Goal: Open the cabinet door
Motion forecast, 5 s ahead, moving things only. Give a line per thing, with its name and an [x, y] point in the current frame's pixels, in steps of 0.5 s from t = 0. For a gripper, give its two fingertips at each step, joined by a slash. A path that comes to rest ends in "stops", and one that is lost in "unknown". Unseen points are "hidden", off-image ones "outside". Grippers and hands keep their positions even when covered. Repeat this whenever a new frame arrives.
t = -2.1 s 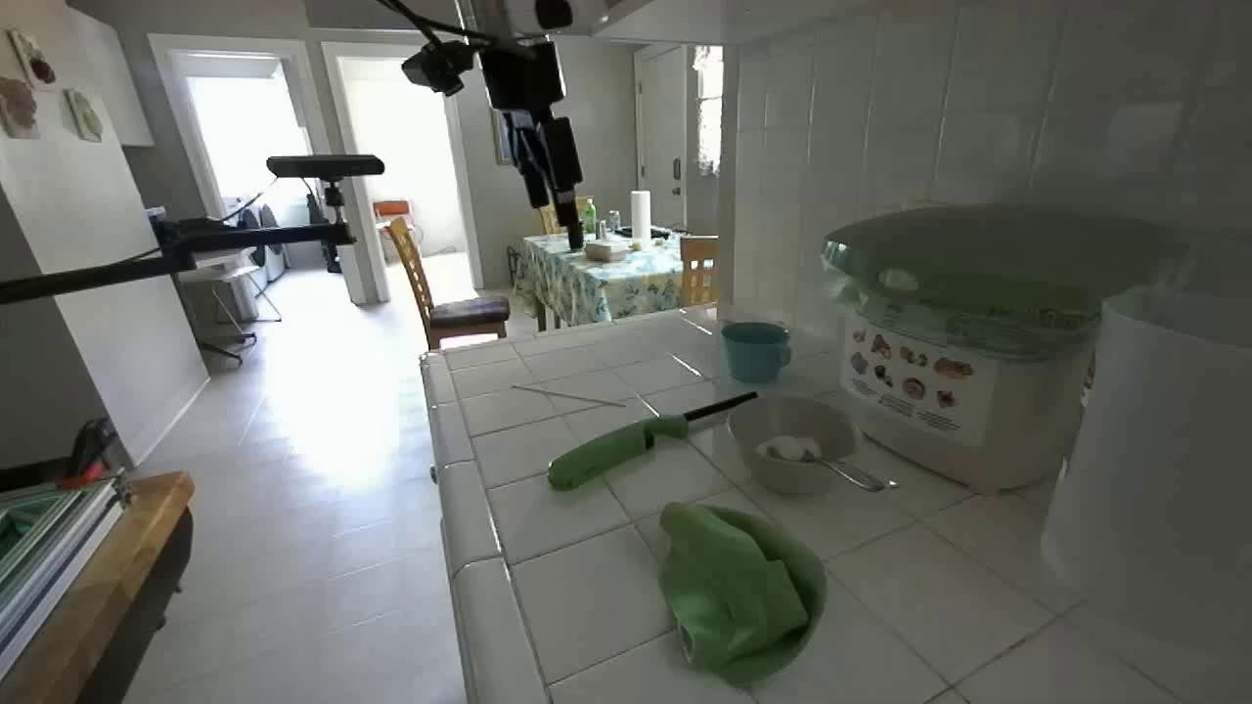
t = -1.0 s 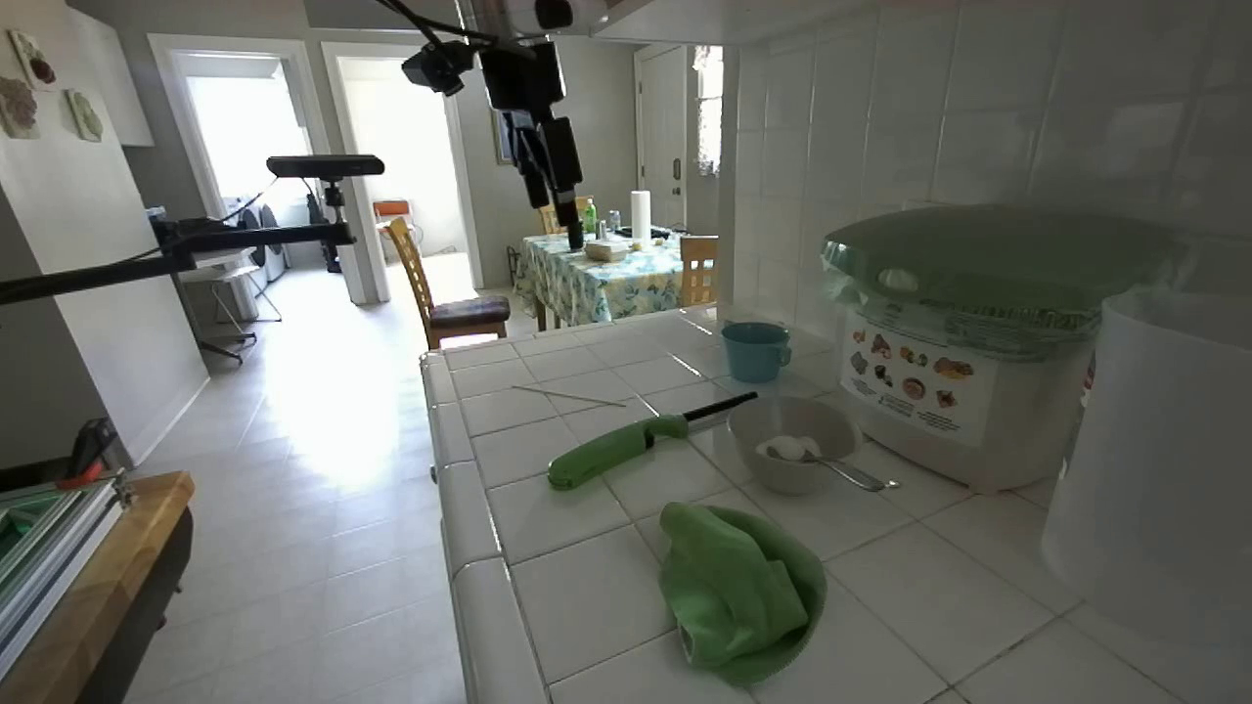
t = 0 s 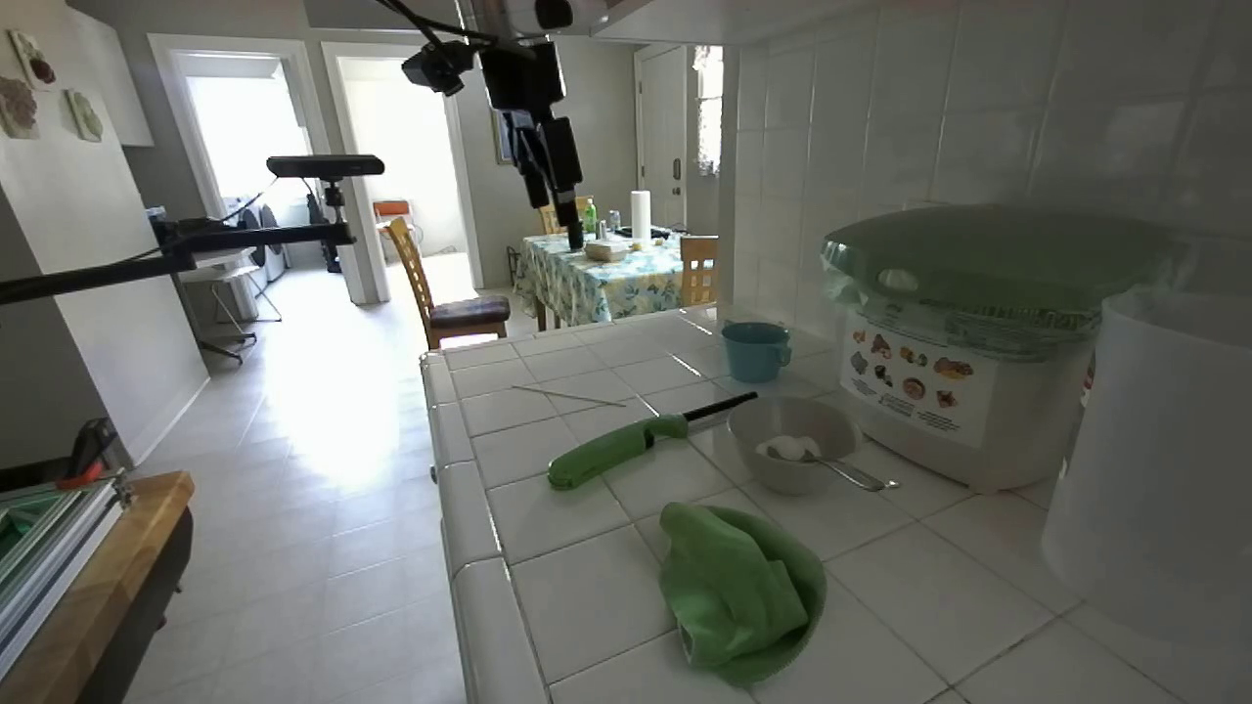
gripper: [570, 223]/[543, 208] [570, 223]/[543, 208] [570, 223]/[543, 208] [570, 223]/[543, 208] [570, 223]/[543, 208] [570, 223]/[543, 208] [570, 223]/[543, 208] [570, 223]/[543, 208] [570, 223]/[543, 208] [570, 223]/[543, 208] [588, 200]/[557, 191]

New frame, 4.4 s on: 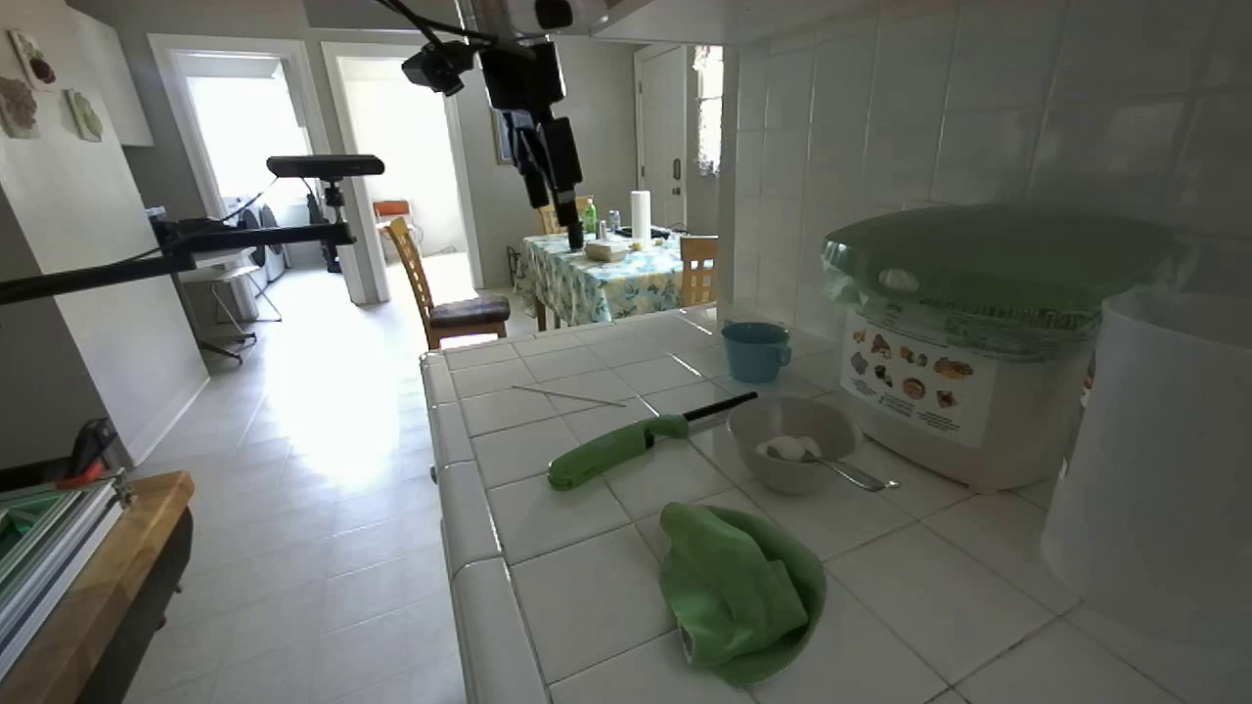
gripper: [570, 223]/[543, 208] [582, 209]/[552, 198] [589, 205]/[559, 195] [589, 205]/[559, 195] [589, 205]/[559, 195] [579, 190]/[547, 180] [498, 72]/[470, 80] outside/[504, 13] outside outside outside

